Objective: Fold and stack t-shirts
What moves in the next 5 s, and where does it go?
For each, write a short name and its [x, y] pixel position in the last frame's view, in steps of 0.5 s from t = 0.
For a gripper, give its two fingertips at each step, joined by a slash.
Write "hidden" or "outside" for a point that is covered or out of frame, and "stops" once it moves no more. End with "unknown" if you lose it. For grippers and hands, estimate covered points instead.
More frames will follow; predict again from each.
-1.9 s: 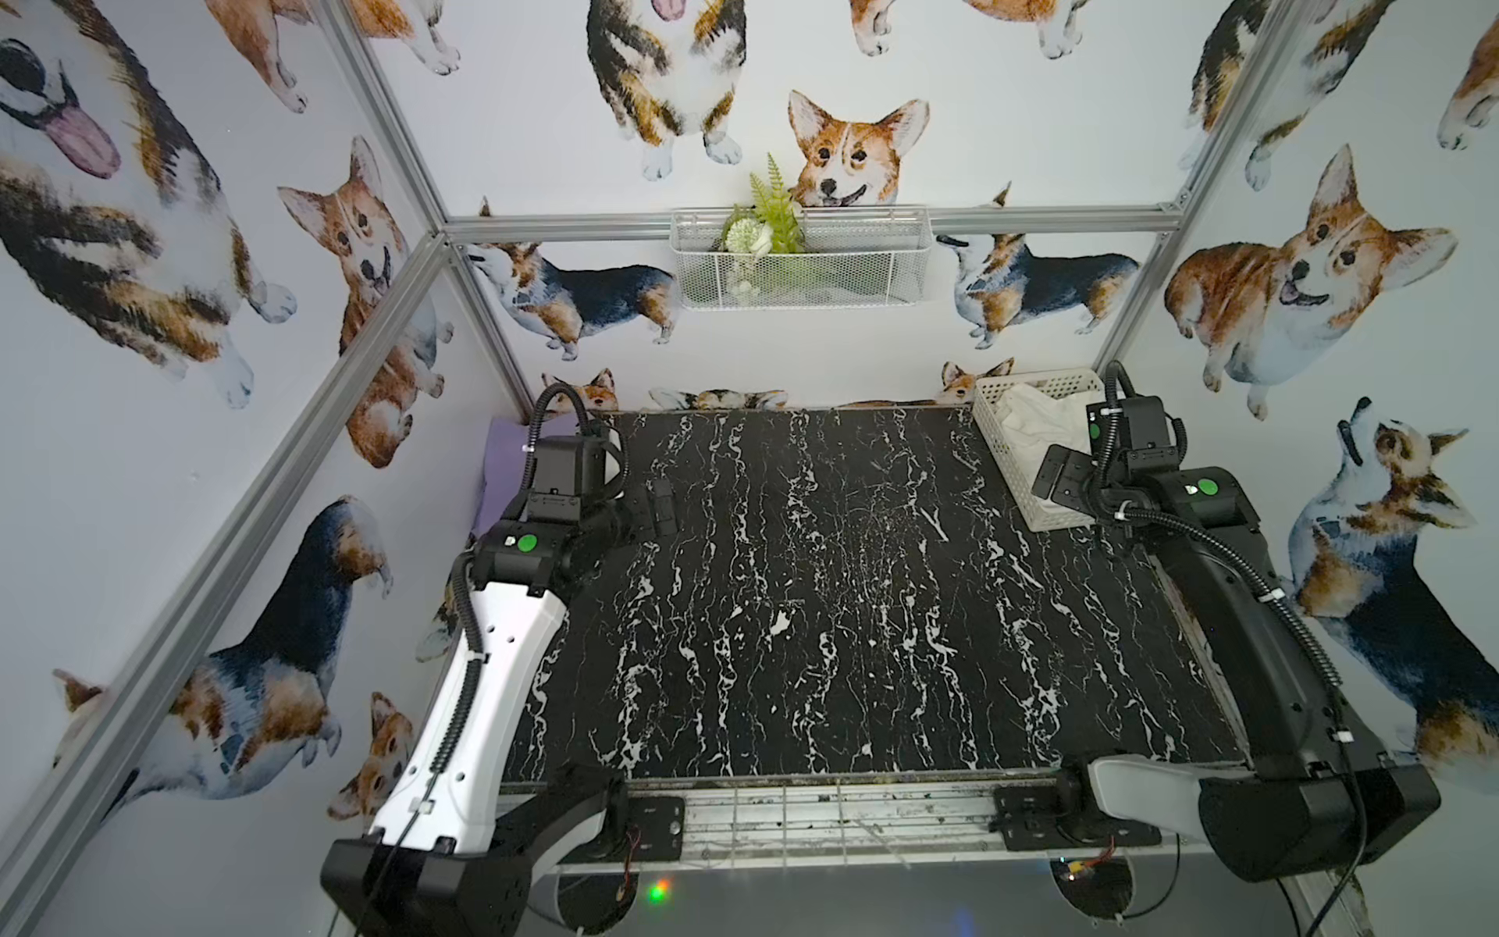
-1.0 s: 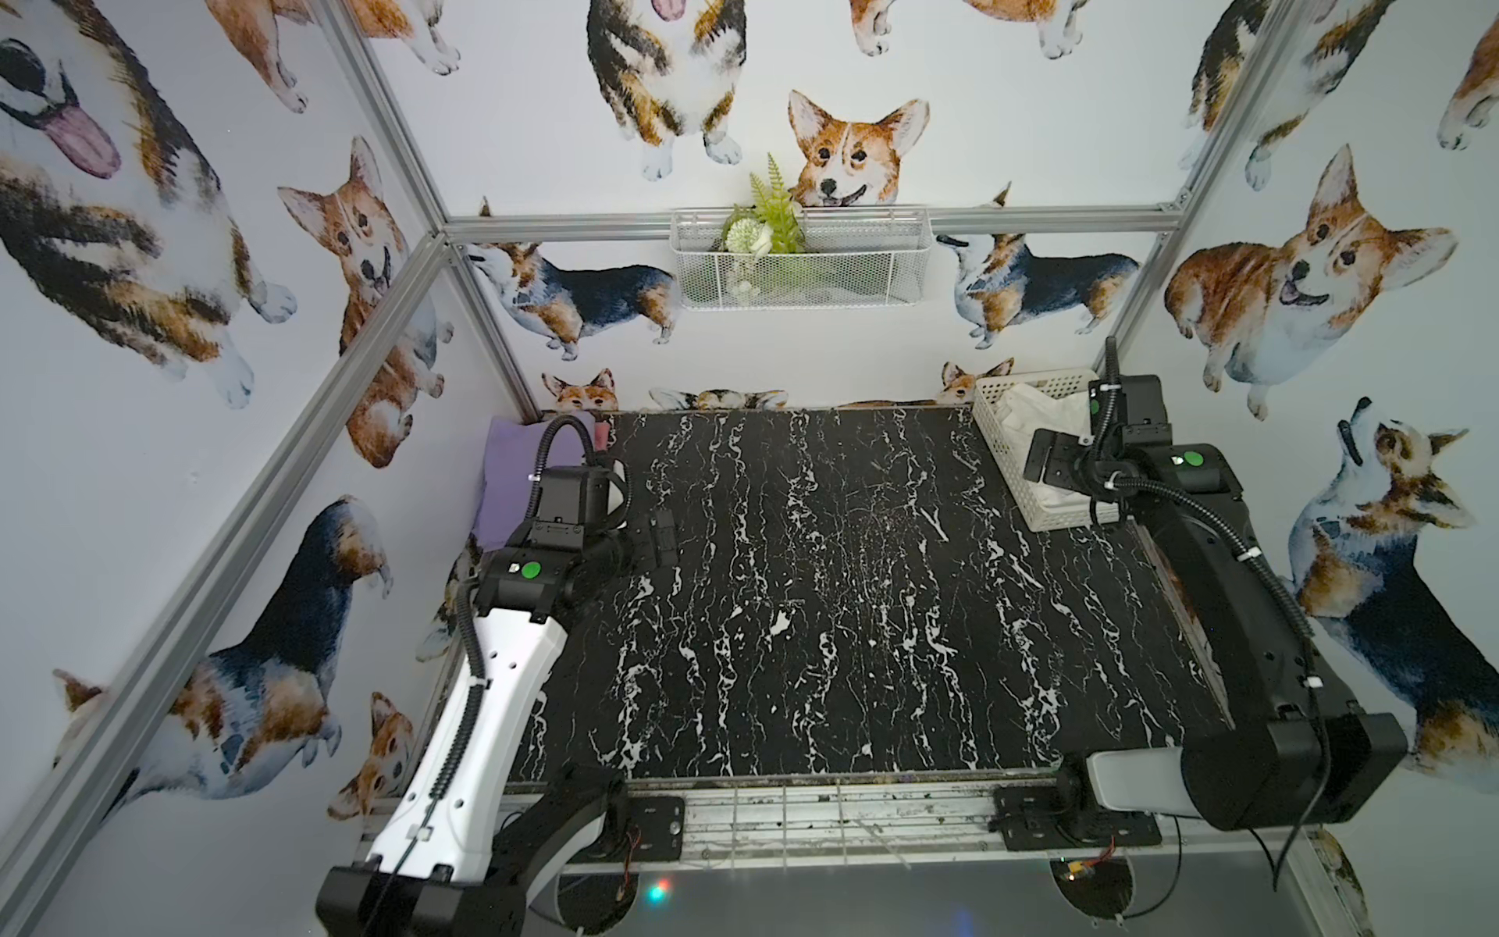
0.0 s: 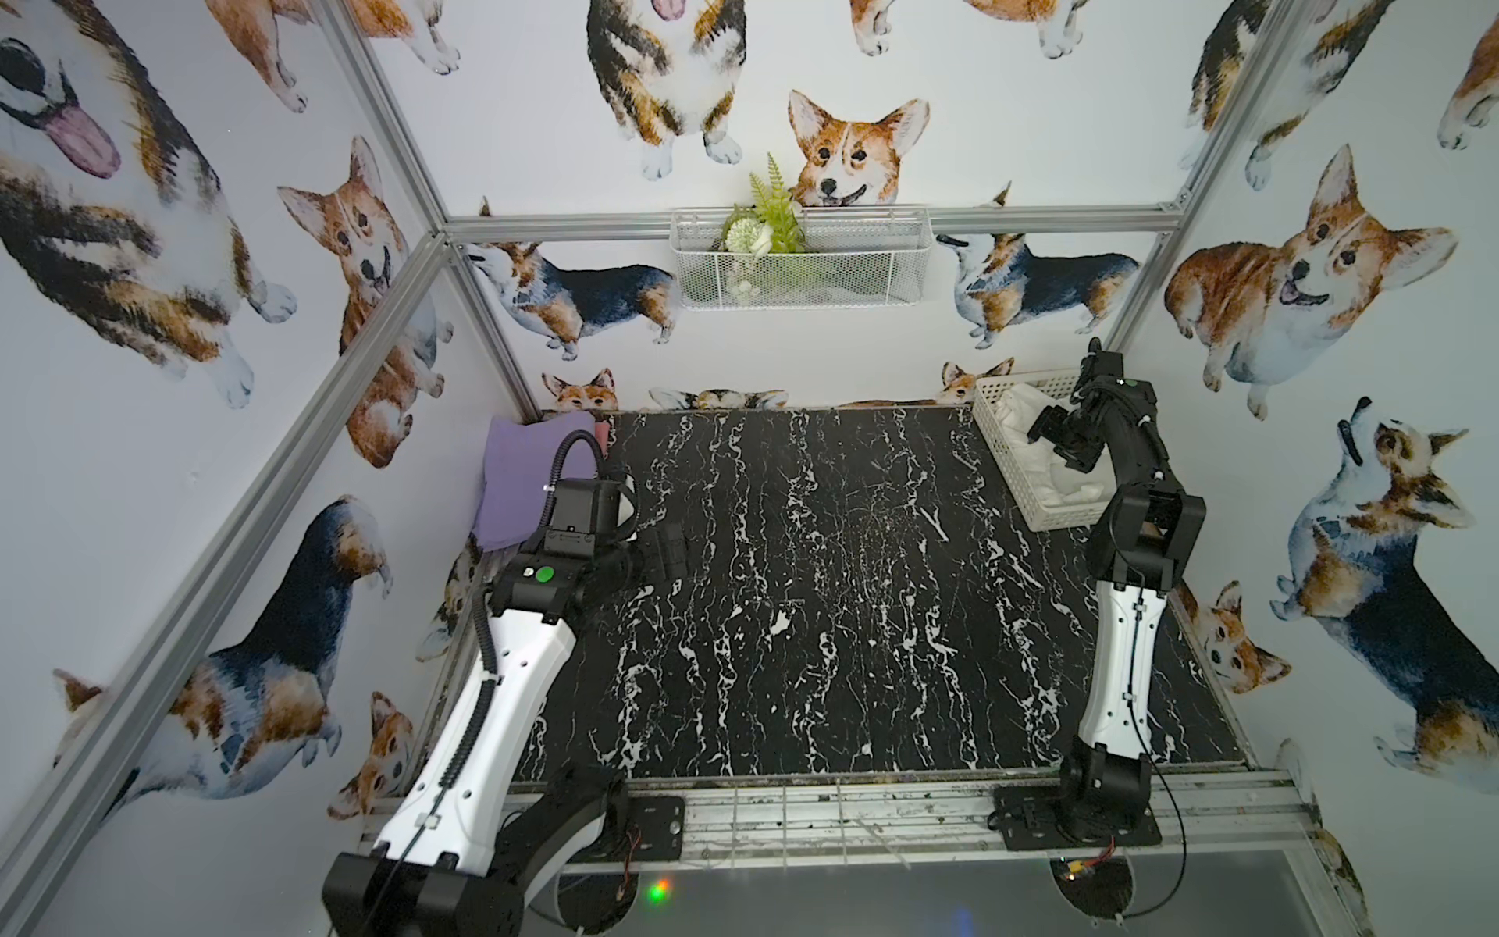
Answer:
white printed t-shirt: [1061, 445] [1061, 445] [1083, 435] [1104, 438] [1038, 444] [952, 484] [994, 521] [959, 551] [827, 590] [839, 600] [836, 600]
left gripper: [677, 560]/[660, 560] [682, 560]/[665, 560] [688, 560]/[672, 560] [698, 563]/[680, 563] [706, 558]/[687, 558] [709, 546]/[690, 546] [708, 538]/[690, 538] [707, 543]/[689, 543] [707, 555]/[689, 555] [724, 602]/[712, 623] [759, 628]/[754, 663]
right gripper: [1033, 433]/[1059, 457] [1042, 436]/[1049, 443] [1079, 394]/[1084, 399] [1128, 335]/[1132, 341] [1061, 251]/[1065, 259] [1076, 253]/[1076, 262] [1079, 280]/[1081, 288] [978, 331]/[982, 337] [860, 414]/[865, 419] [792, 447]/[796, 452] [810, 431]/[822, 452]

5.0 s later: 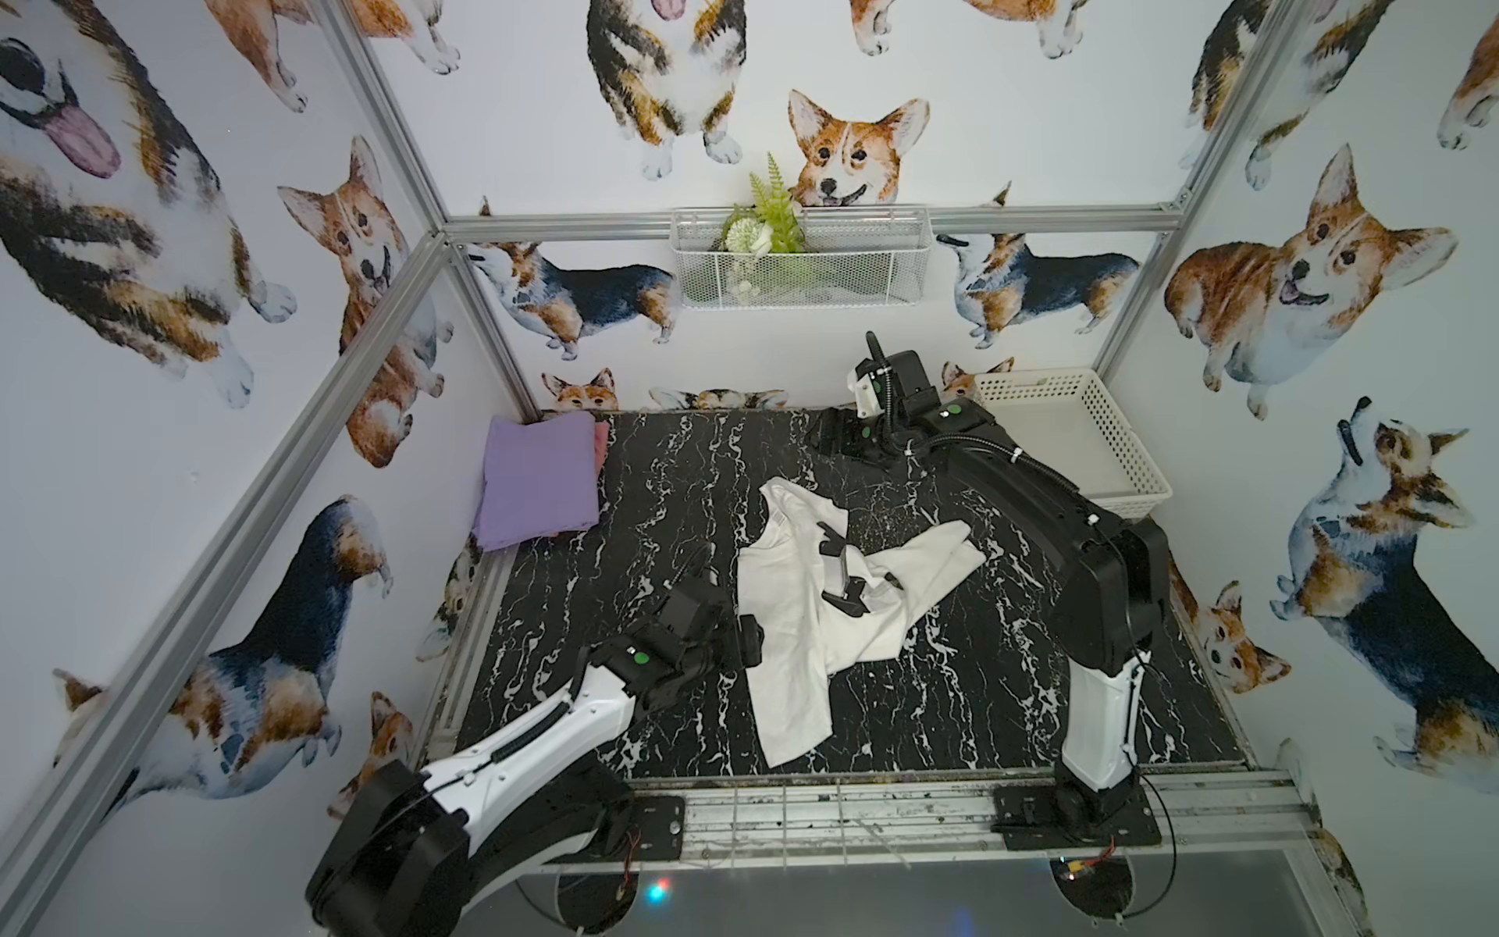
white printed t-shirt: [836, 600] [836, 600] [832, 598] [813, 587] [793, 577] [777, 571] [775, 576] [781, 569] [801, 534] [768, 520] [728, 546]
left gripper: [759, 628]/[754, 663] [768, 643]/[763, 664] [774, 643]/[769, 652] [767, 579]/[762, 587] [760, 515]/[755, 521] [754, 466]/[749, 470] [752, 473]/[747, 478] [752, 473]/[748, 477] [743, 457]/[739, 461] [695, 399]/[690, 404] [684, 403]/[680, 408]
right gripper: [810, 431]/[822, 452] [842, 444]/[852, 468] [866, 463]/[875, 489] [863, 506]/[870, 532] [860, 549]/[866, 575] [862, 581]/[868, 606] [883, 577]/[891, 595] [900, 557]/[906, 564] [948, 431]/[950, 438] [971, 446]/[973, 454] [940, 561]/[949, 573]

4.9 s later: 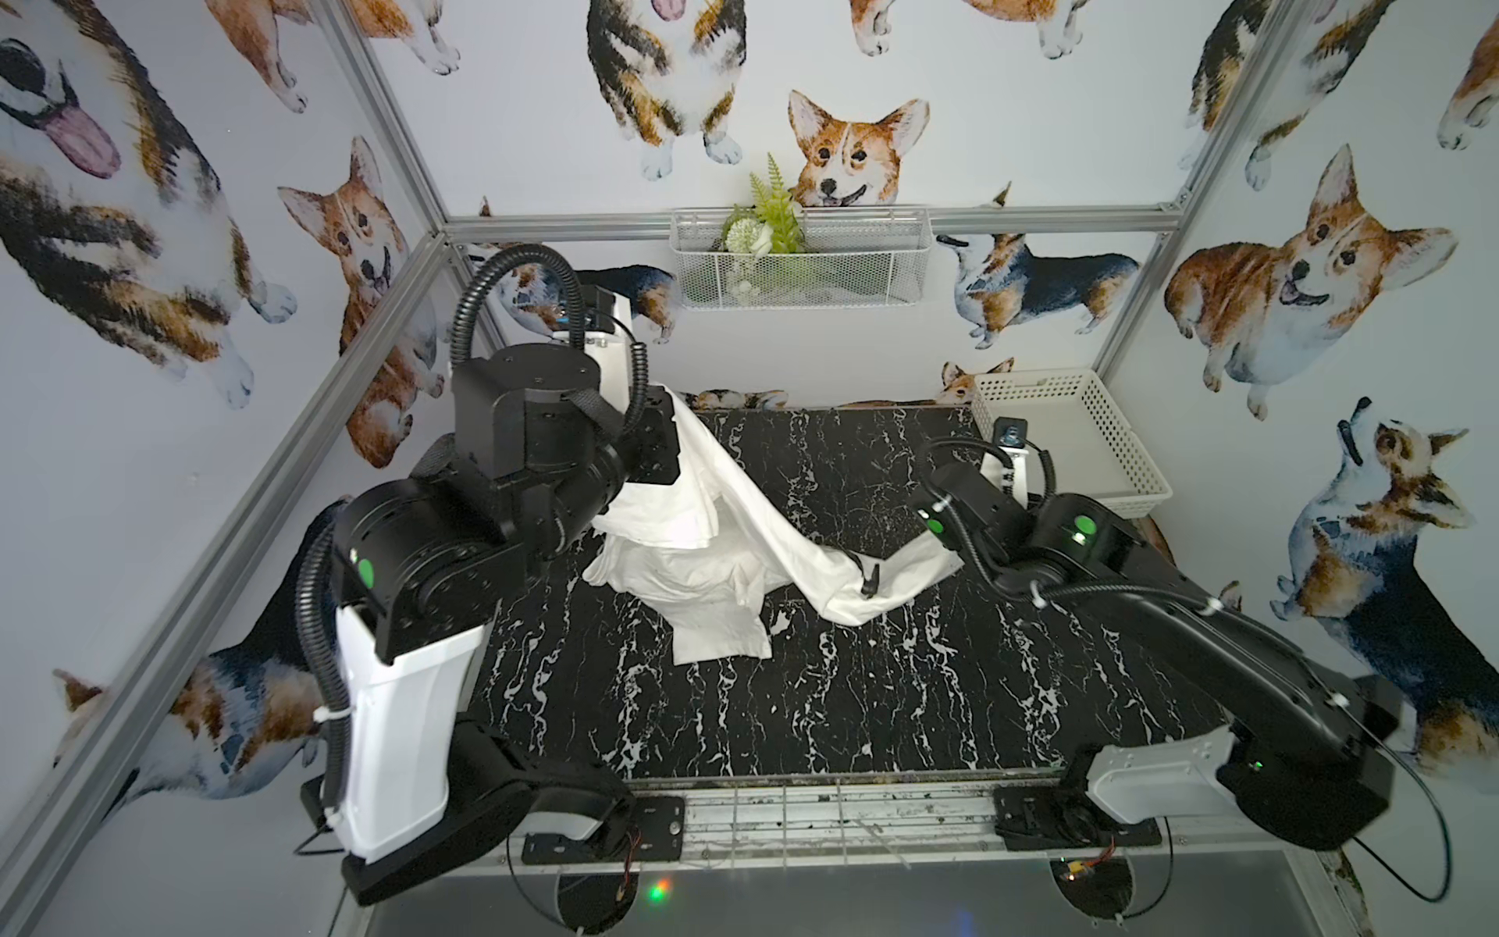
white printed t-shirt: [721, 539] [754, 576] [745, 576] [736, 575] [768, 570] [776, 577] [783, 579] [785, 579] [786, 577] [799, 571] [825, 537]
left gripper: [672, 394]/[668, 398] [733, 440]/[728, 445] [741, 444]/[736, 449] [747, 447]/[742, 452] [749, 437]/[745, 441] [749, 440]/[745, 444] [749, 446]/[745, 451] [749, 447]/[745, 452] [746, 446]/[741, 451] [719, 435]/[714, 440] [581, 375]/[577, 380]
right gripper: [956, 555]/[960, 562] [878, 586]/[902, 618] [856, 612]/[872, 646] [840, 638]/[846, 657] [900, 528]/[907, 536] [908, 574]/[932, 608] [931, 621]/[954, 655] [941, 641]/[950, 654] [960, 597]/[965, 604] [1008, 533]/[1010, 540] [1136, 437]/[1139, 444]

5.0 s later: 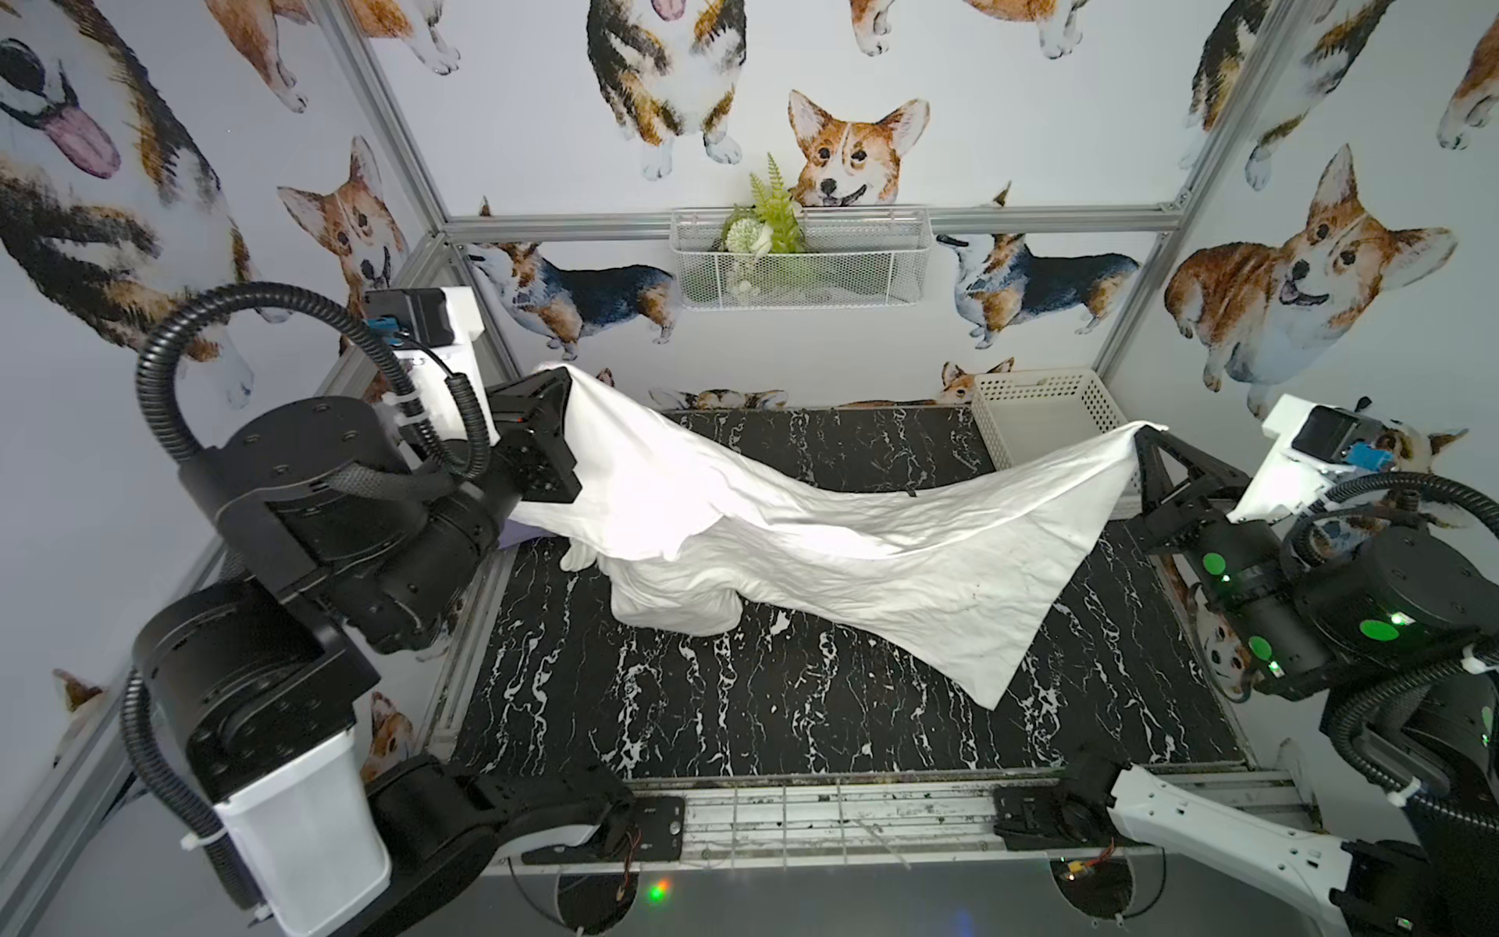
white printed t-shirt: [817, 532] [811, 515] [796, 408] [792, 515] [796, 595] [799, 611] [797, 596] [795, 585] stops
left gripper: [567, 368]/[562, 372] [645, 345]/[641, 350] [627, 275]/[625, 282] [642, 469]/[639, 476] [661, 634]/[657, 641] [671, 677]/[666, 684] [663, 638]/[658, 645] [647, 625]/[643, 632] [642, 625]/[637, 632] [644, 615]/[638, 622] [644, 609]/[637, 616]
right gripper: [1141, 429]/[1143, 436] [1023, 371]/[1025, 378] [1052, 359]/[1052, 368] [1038, 512]/[1040, 520] [1018, 615]/[1020, 622] [1004, 637]/[1006, 644] [991, 617]/[993, 624] [975, 618]/[979, 625] [967, 625]/[971, 632] [963, 630]/[970, 638] [965, 642]/[972, 649]

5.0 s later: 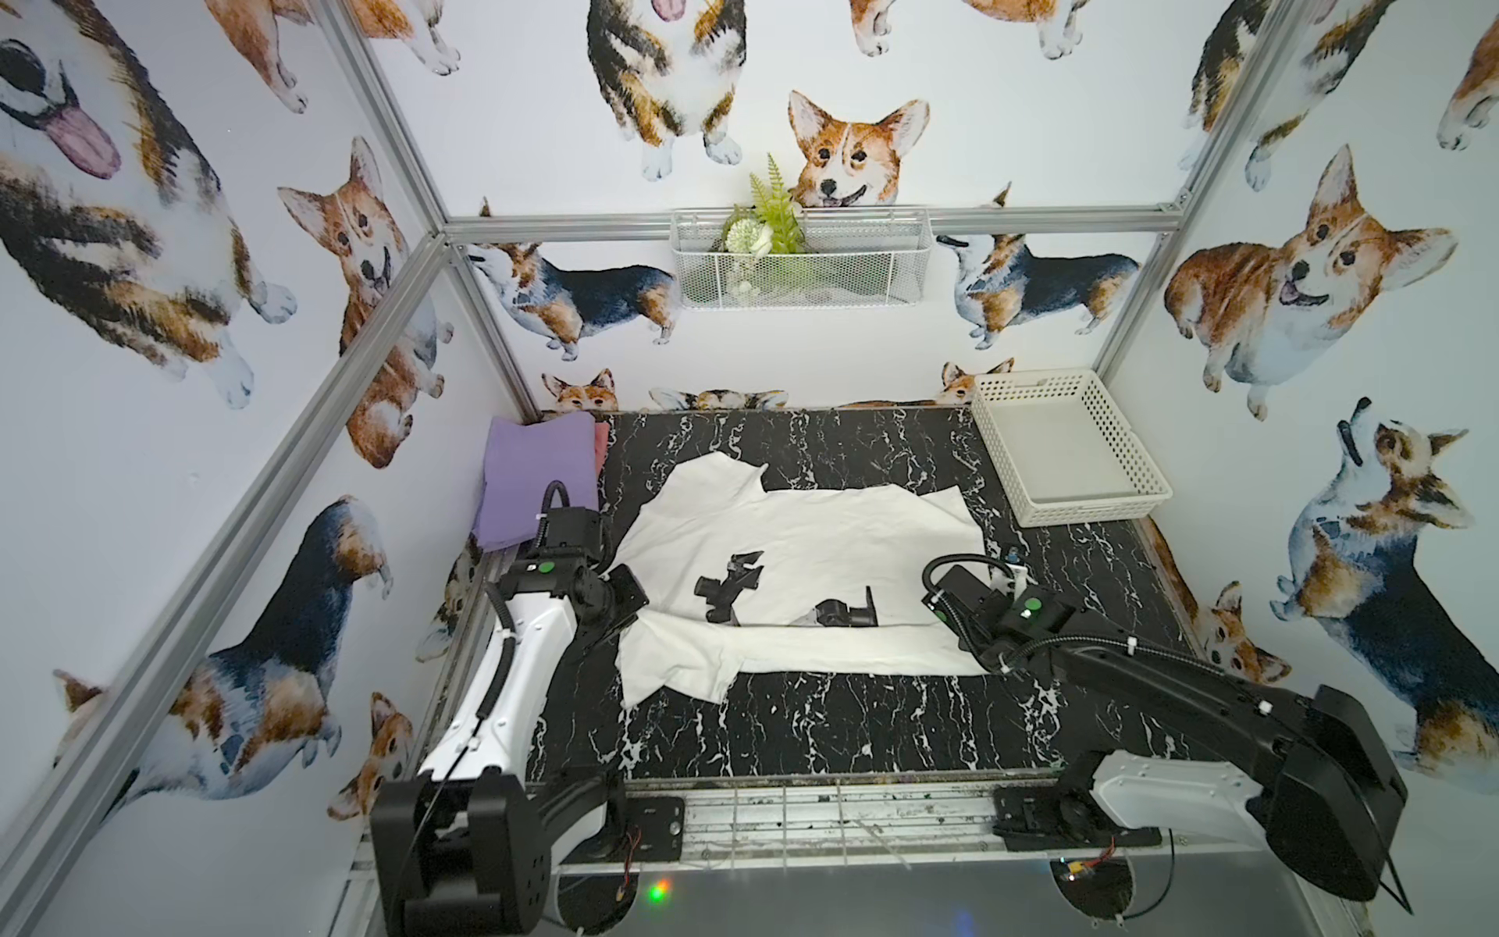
white printed t-shirt: [794, 583] [789, 603] [786, 620] [787, 616] [789, 612] [791, 611] [794, 596] stops
left gripper: [644, 609]/[637, 616] [641, 671]/[635, 678] [637, 697]/[632, 704] [638, 691]/[633, 698] [642, 680]/[637, 687] [647, 662]/[642, 669] [653, 633]/[649, 641] [655, 631]/[651, 638] [656, 616]/[638, 626] [656, 602]/[625, 616] [674, 649]/[641, 663]
right gripper: [965, 642]/[972, 649] [957, 679]/[962, 686] [901, 719]/[906, 726] [956, 677]/[961, 684] [1004, 648]/[1009, 655] [970, 661]/[975, 668] [926, 658]/[930, 665] [950, 644]/[957, 651] [950, 628]/[967, 645] [946, 616]/[972, 640] [914, 608]/[932, 637]

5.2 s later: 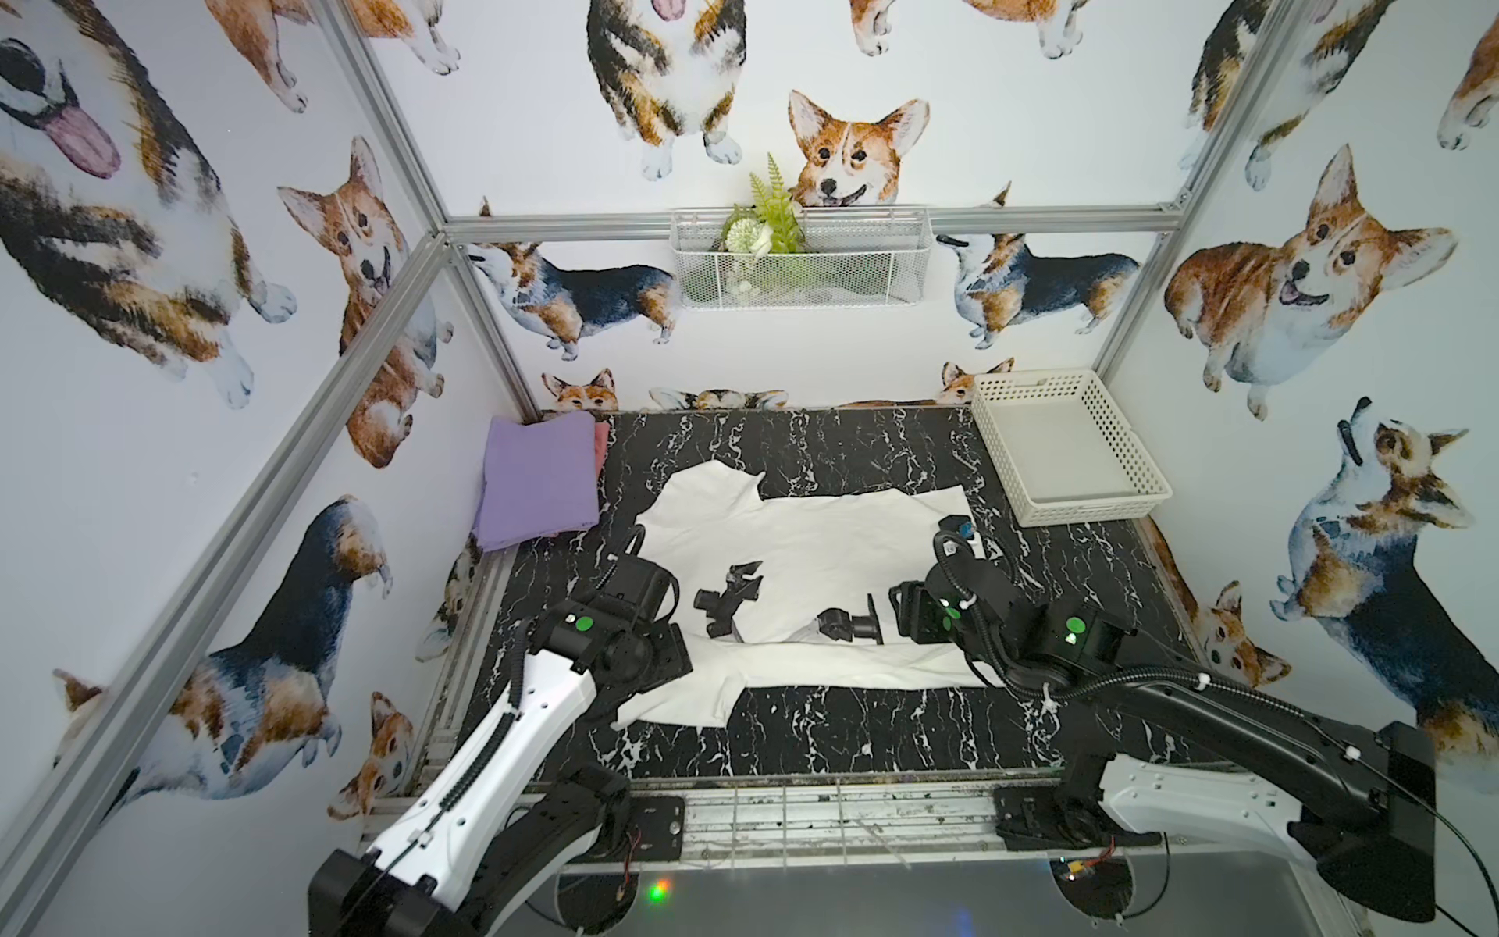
left gripper: [684, 672]/[649, 686] [675, 682]/[639, 698] [659, 693]/[645, 702] [661, 626]/[654, 633] [679, 599]/[666, 608] [695, 621]/[663, 633] [670, 656]/[633, 675] [646, 674]/[631, 685] [660, 588]/[651, 595] [644, 609]/[614, 621] [651, 602]/[618, 616]
right gripper: [897, 604]/[911, 637] [916, 607]/[930, 642] [916, 607]/[930, 642] [910, 607]/[924, 642] [906, 607]/[920, 643] [904, 609]/[918, 644] [906, 607]/[920, 642] [908, 607]/[922, 642] [911, 607]/[925, 642] [913, 607]/[928, 642] [928, 607]/[942, 635]

